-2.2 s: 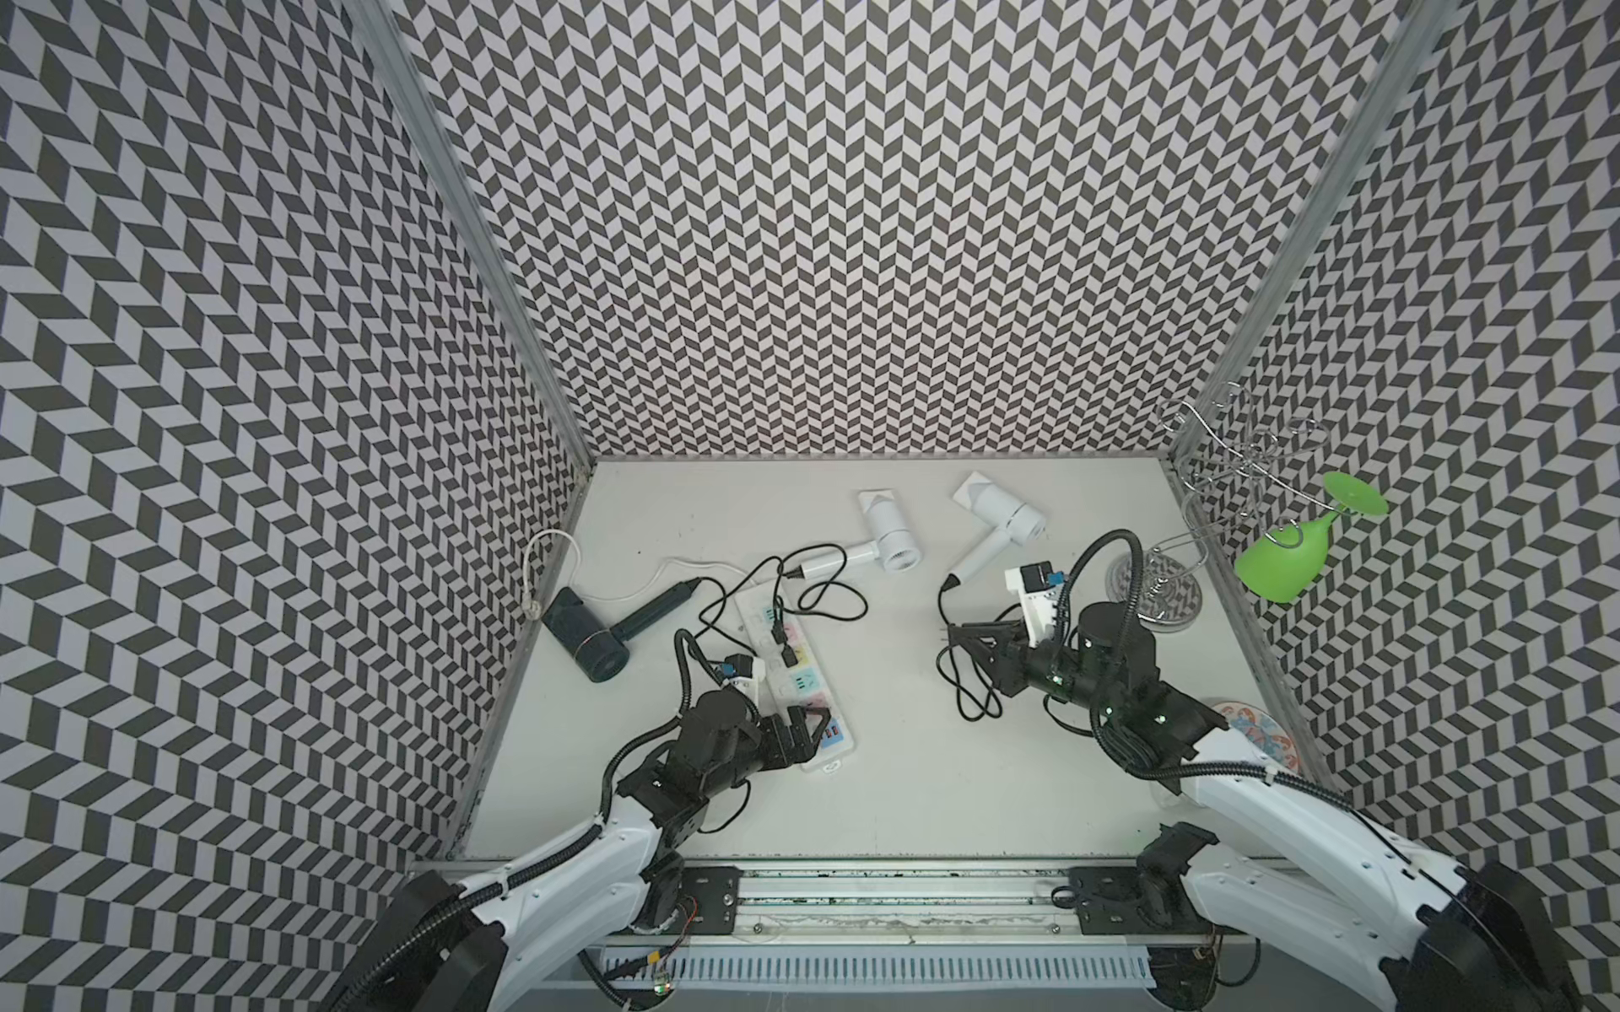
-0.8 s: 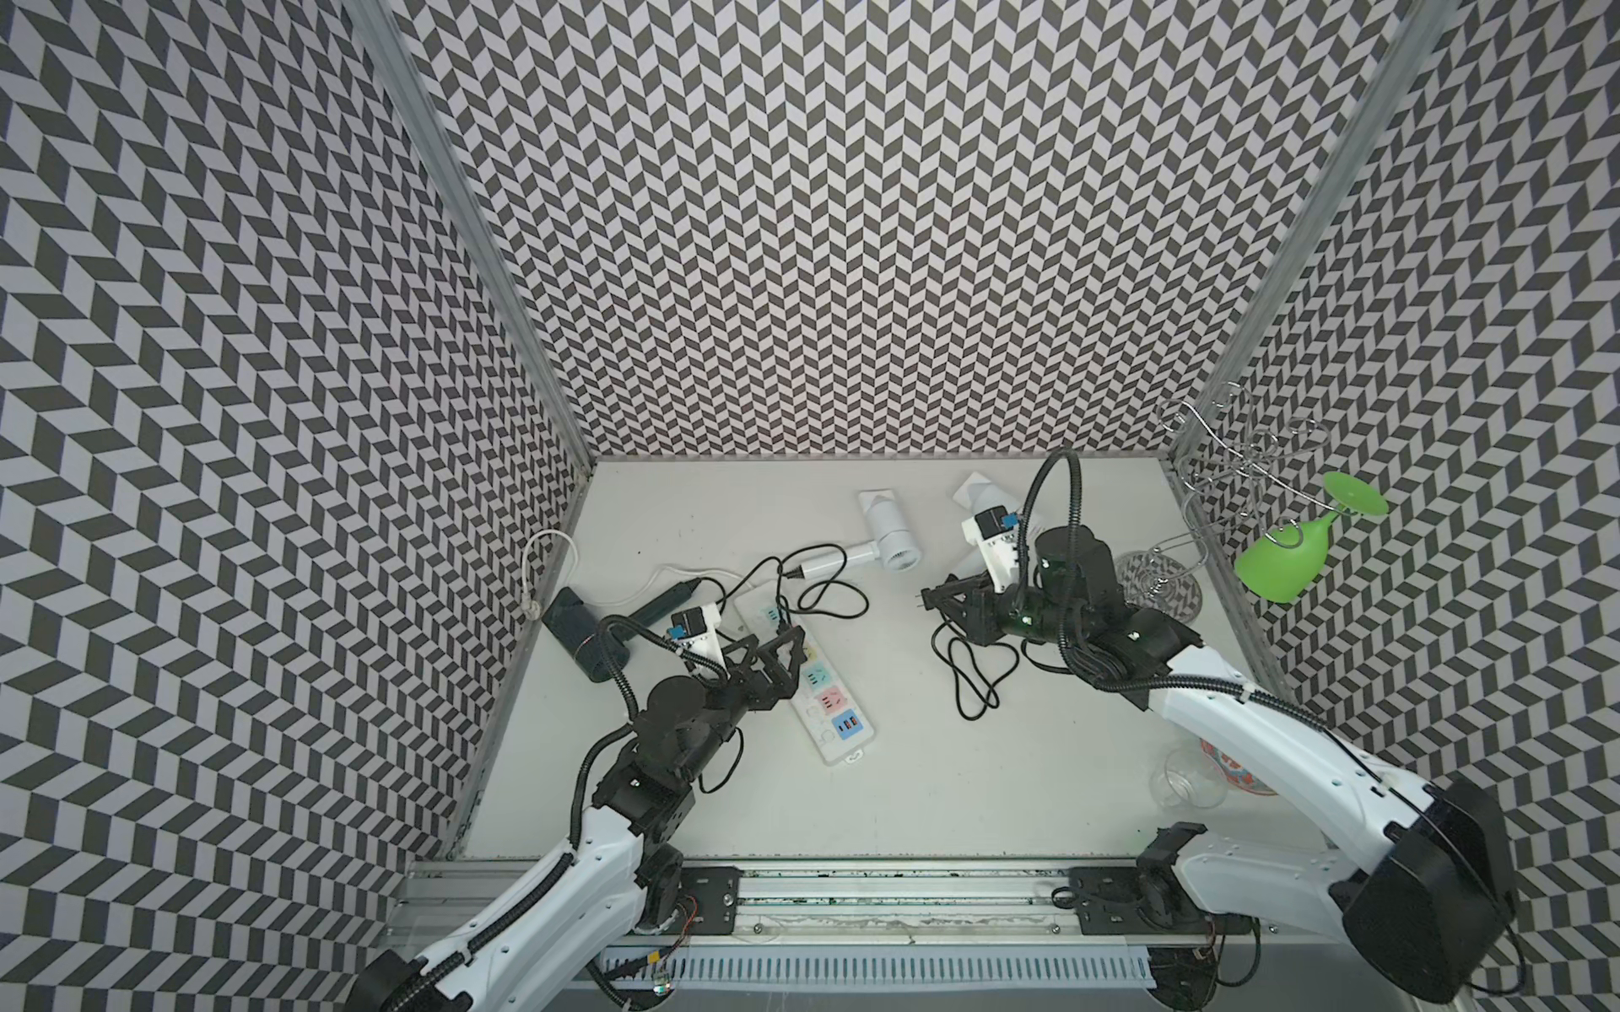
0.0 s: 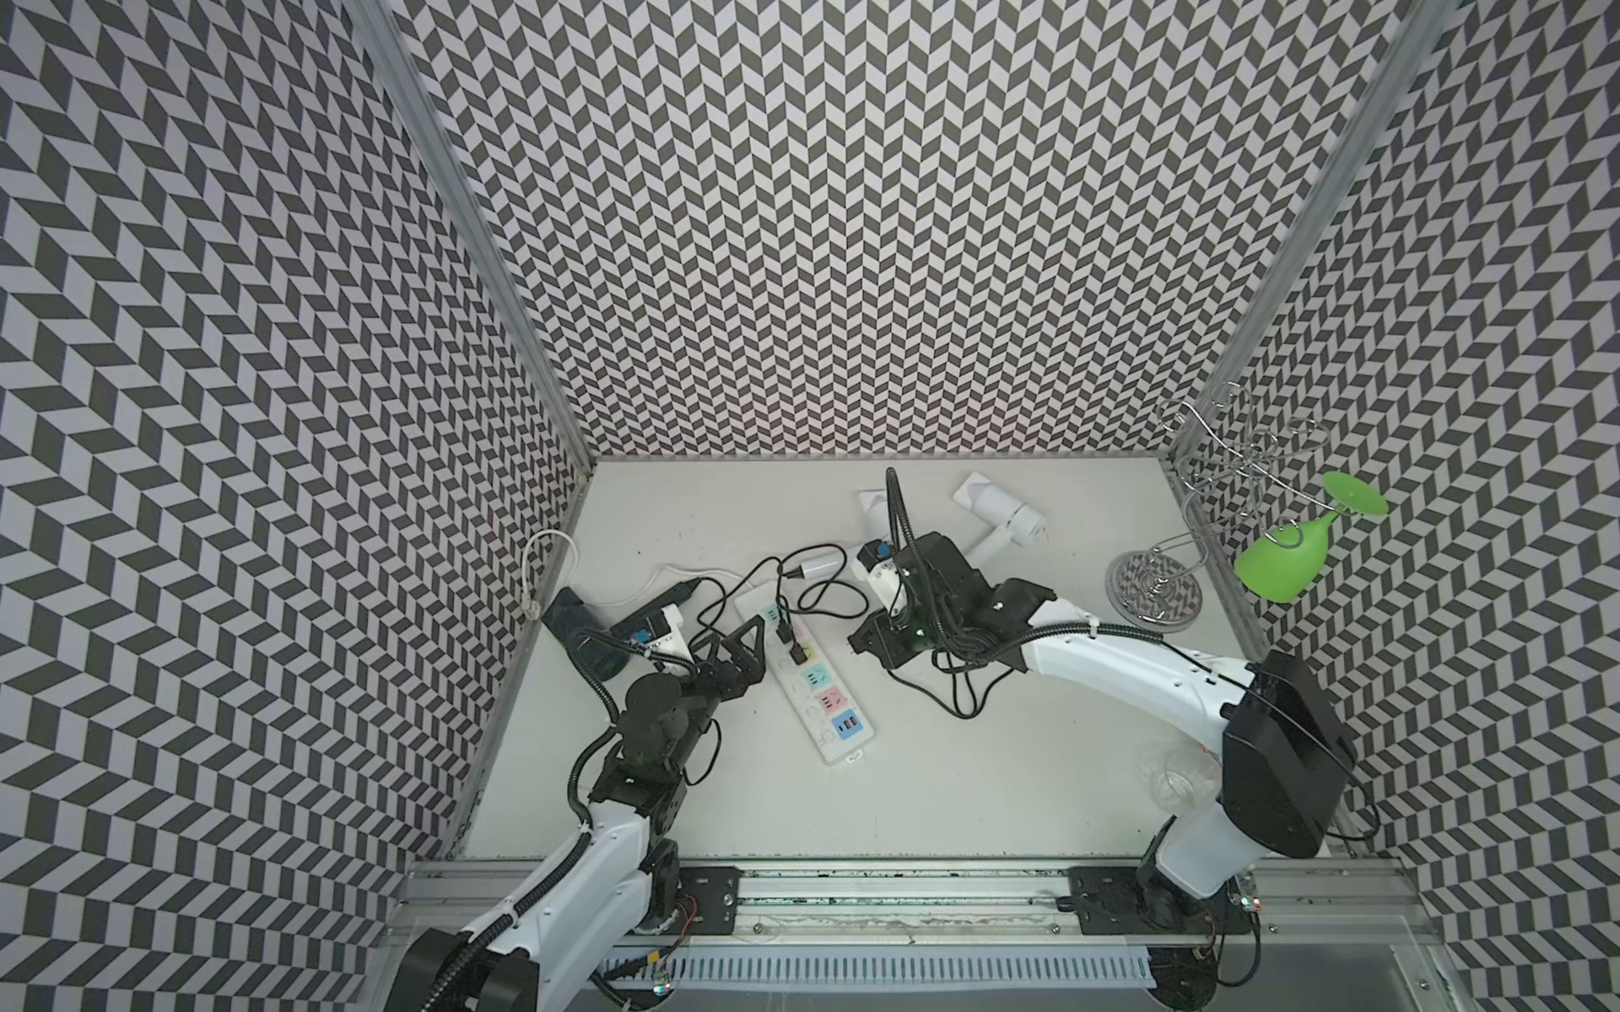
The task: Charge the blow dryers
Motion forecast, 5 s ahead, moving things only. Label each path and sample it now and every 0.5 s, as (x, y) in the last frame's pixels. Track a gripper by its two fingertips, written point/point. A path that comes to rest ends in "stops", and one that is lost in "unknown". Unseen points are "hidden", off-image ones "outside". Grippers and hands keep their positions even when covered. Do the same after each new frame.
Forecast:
black power plug: (863, 640) (847, 653) (831, 665) (820, 670) (814, 670) (813, 672) (813, 674) (811, 676) hidden hidden hidden
robot's left gripper: (717, 635)/(760, 619) (705, 641)/(743, 621) (692, 646)/(728, 622) stops
robot's right gripper: (855, 640)/(861, 636) (834, 653)/(841, 648) (821, 667)/(828, 662) (811, 669)/(819, 663) stops

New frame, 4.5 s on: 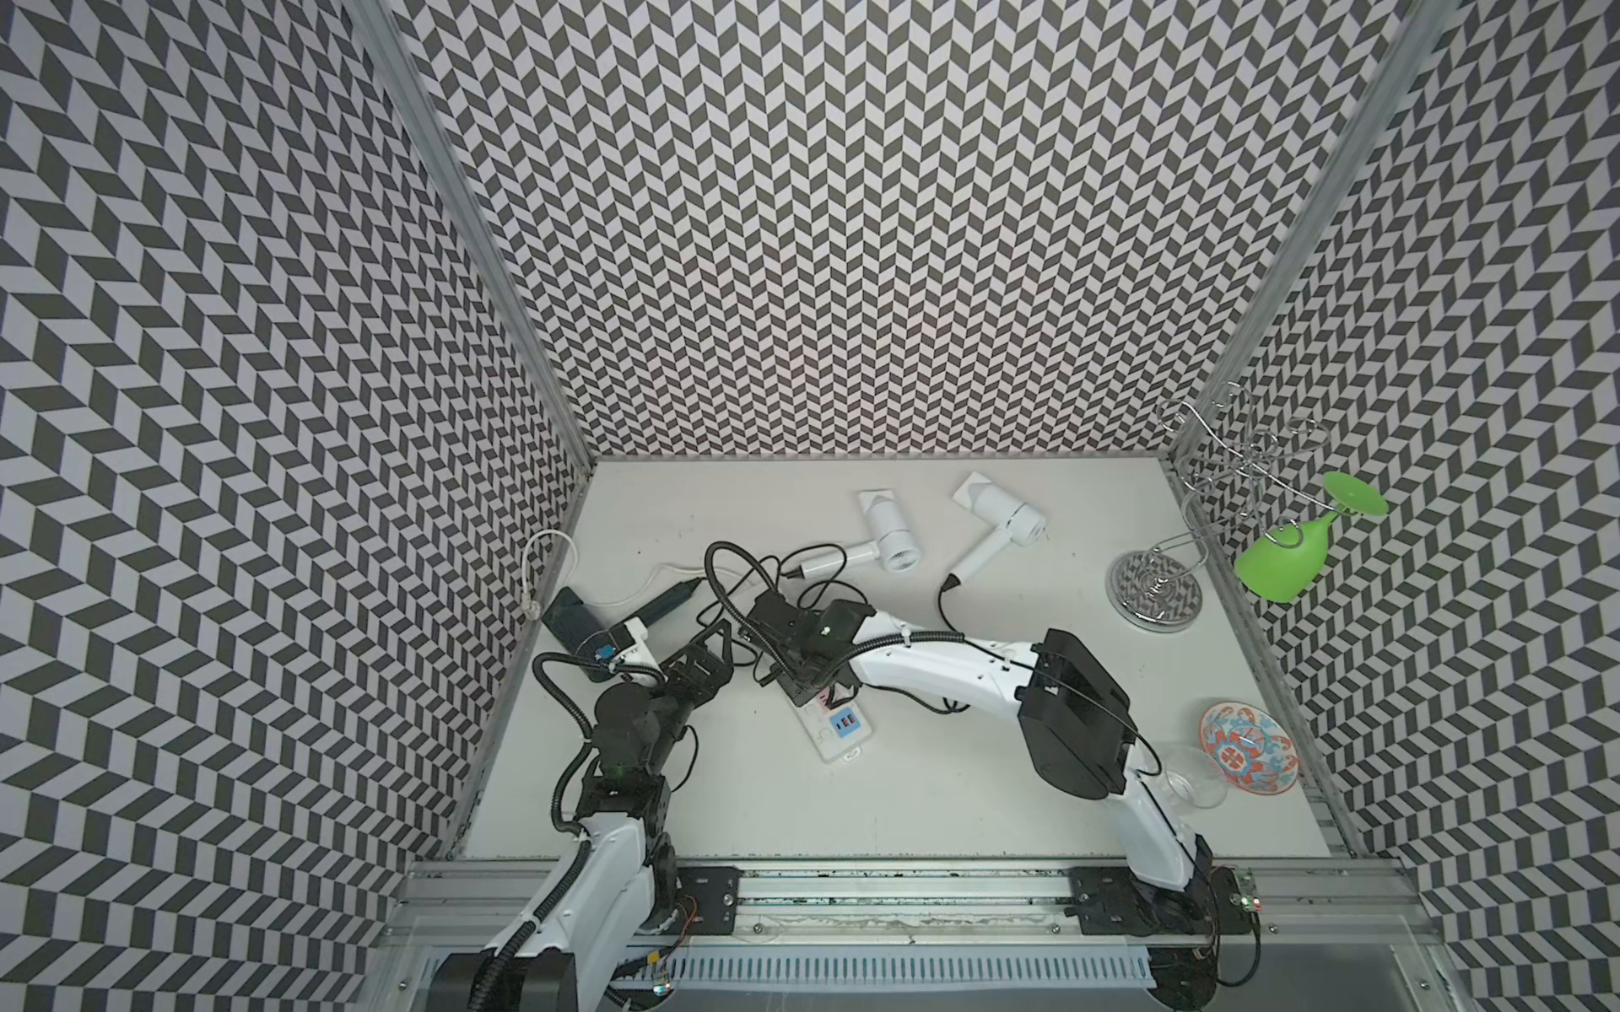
robot's left gripper: (692, 646)/(726, 623) (690, 644)/(725, 621) (690, 644)/(725, 621) (691, 645)/(725, 622) (692, 647)/(727, 623) (692, 642)/(727, 621) (694, 634)/(731, 619) (687, 637)/(728, 622) (673, 624)/(721, 612) (641, 615)/(704, 604) (641, 614)/(705, 607)
robot's right gripper: (807, 665)/(814, 659) (804, 674)/(812, 668) (805, 675)/(813, 669) (805, 674)/(812, 668) (800, 683)/(817, 670) (798, 698)/(820, 679) (808, 722)/(856, 676) (871, 682)/(924, 634) (975, 592)/(1043, 566) (1057, 566)/(1129, 565) (1083, 579)/(1151, 591)

